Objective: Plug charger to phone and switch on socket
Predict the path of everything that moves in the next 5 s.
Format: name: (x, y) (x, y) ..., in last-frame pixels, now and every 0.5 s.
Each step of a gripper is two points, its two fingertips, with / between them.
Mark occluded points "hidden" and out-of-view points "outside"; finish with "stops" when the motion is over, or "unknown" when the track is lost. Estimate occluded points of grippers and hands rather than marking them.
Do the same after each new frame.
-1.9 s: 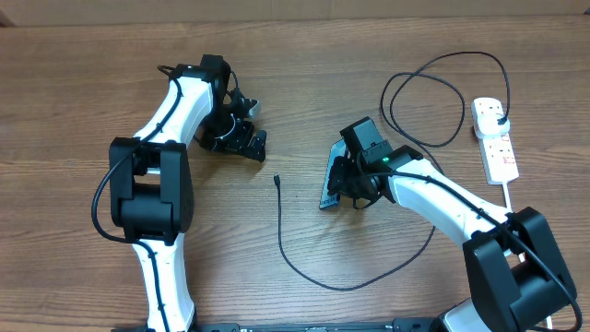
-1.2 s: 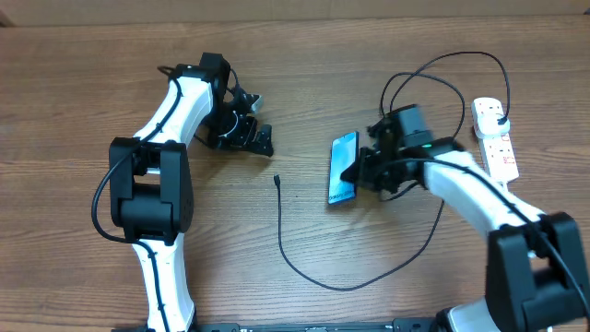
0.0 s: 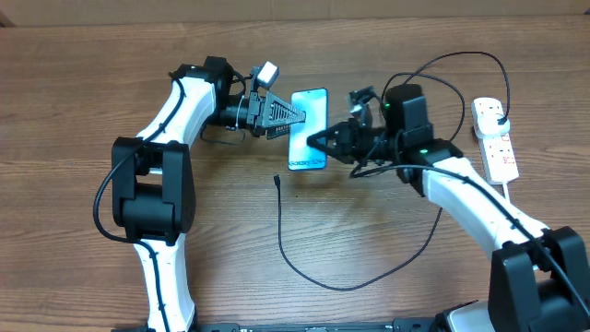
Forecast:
Galaxy smartphone with blue screen: (308, 129) (304, 121) (309, 129) (287, 160) (288, 162) (290, 164) (291, 166) (292, 146) (291, 137) (290, 133) (295, 146)
robot's left gripper: (305, 123)/(305, 115) (306, 125)/(307, 121) (308, 132)/(308, 132) (287, 161)/(287, 161) (289, 153)/(290, 153) (291, 159)/(295, 159) (292, 161)/(292, 161) (300, 149)/(300, 149) (291, 141)/(291, 141) (293, 137)/(293, 137) (300, 148)/(300, 148)
robot's right gripper: (309, 141)/(309, 141) (307, 133)/(307, 133) (309, 148)/(334, 160) (343, 172)/(380, 186) stops

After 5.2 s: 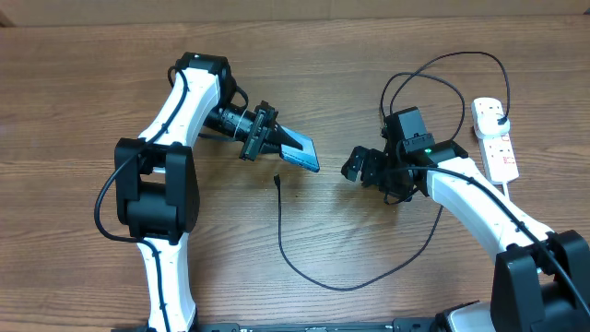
Galaxy smartphone with blue screen: (297, 148) (299, 147) (299, 146) (299, 146) (300, 145) (300, 144) (299, 141) (289, 135) (269, 134) stops
robot's left gripper: (301, 148)/(301, 148) (302, 146)/(302, 146) (303, 145)/(303, 145) (303, 145)/(303, 145) (303, 145)/(303, 145) (303, 145)/(303, 144) (304, 142)/(304, 142) (289, 138)/(289, 138) (266, 139)/(266, 139) (263, 138)/(263, 138) (271, 136)/(271, 136)
robot's right gripper: (345, 171)/(382, 185) (345, 171)/(382, 185) (345, 171)/(382, 185) (345, 171)/(382, 185) (345, 171)/(382, 185) (345, 171)/(382, 185) (345, 170)/(382, 184) (343, 172)/(367, 180) (295, 191)/(319, 193) (270, 197)/(295, 195) (270, 192)/(287, 190)

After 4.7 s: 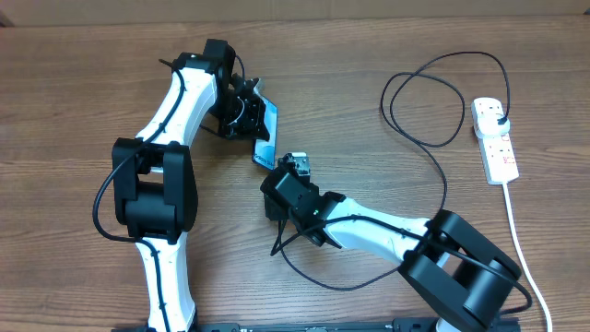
Galaxy smartphone with blue screen: (265, 133) (269, 131) (270, 130) (272, 129) (275, 127) (282, 127) (285, 133) (286, 128) (286, 127) (292, 129) (296, 130)
black charger cable plug: hidden hidden hidden hidden hidden hidden (259, 200) (281, 187) (290, 174) stops
robot's left gripper: (268, 137)/(268, 137) (271, 136)/(272, 136) (272, 135)/(272, 135) (275, 134)/(275, 134) (277, 132)/(277, 132) (283, 133)/(283, 133) (288, 136)/(288, 136) (289, 130)/(289, 130) (289, 130)/(289, 130) (297, 132)/(298, 132) (299, 133)/(299, 132)
robot's right gripper: (269, 194)/(292, 193) (278, 191)/(282, 191) (280, 219)/(294, 218) (278, 211)/(293, 210) (282, 205)/(292, 205) (286, 199)/(286, 199) (261, 209)/(261, 209) (281, 196)/(281, 196) (292, 184)/(292, 184) stops

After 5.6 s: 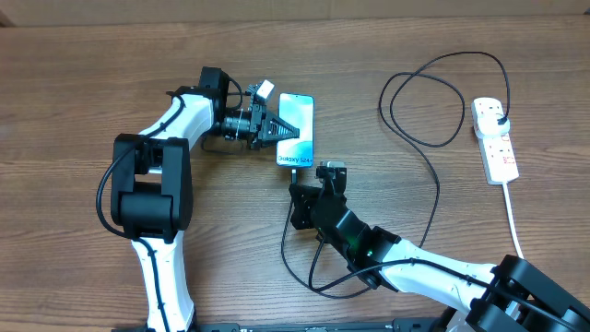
robot's right gripper: (295, 187)/(295, 187) (296, 186)/(296, 186) (297, 185)/(297, 185) (295, 185)/(295, 185) (296, 184)/(296, 184) (297, 184)/(297, 184) (298, 184)/(298, 184) (298, 183)/(298, 183) (295, 175)/(295, 175) (293, 171)/(293, 171) (295, 169)/(295, 169)

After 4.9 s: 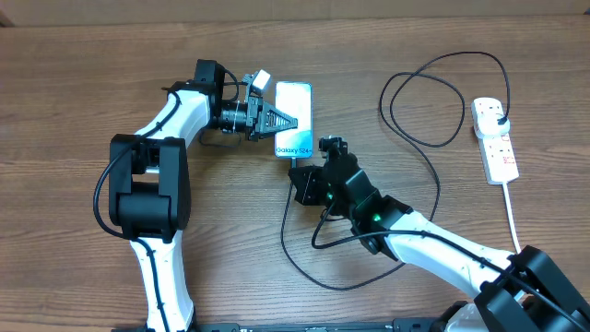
Galaxy smartphone with blue screen: (293, 120) (294, 121) (296, 136) (286, 143) stops
black charger cable plug: (293, 163) (294, 165) (295, 178) (287, 183) stops
robot's left gripper: (298, 125)/(298, 125) (298, 126)/(298, 126) (302, 138)/(302, 138) (285, 149)/(287, 148) (276, 152)/(283, 148) (274, 152)/(284, 147) (270, 150)/(282, 144) (268, 149)/(281, 143) (267, 148)/(280, 143) (260, 145)/(273, 140) (225, 146)/(236, 138)
robot's right gripper: (295, 169)/(295, 169) (287, 157)/(304, 159) (304, 161)/(342, 167) (322, 191)/(363, 197) stops

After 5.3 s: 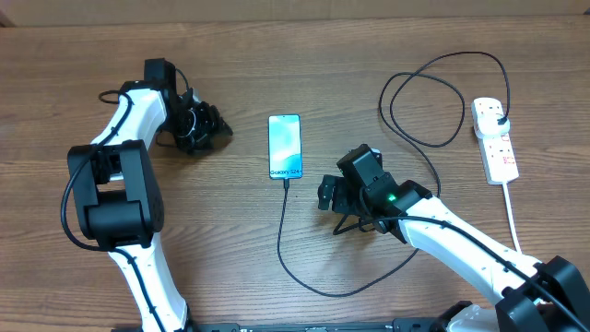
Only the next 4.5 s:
robot's right gripper: (322, 191)/(363, 197) (322, 191)/(363, 197) (322, 191)/(363, 197) (322, 191)/(363, 197) (322, 191)/(363, 197) (315, 196)/(355, 202) (329, 151)/(371, 165) (385, 123)/(424, 149) (402, 118)/(441, 146) (434, 128)/(465, 162)

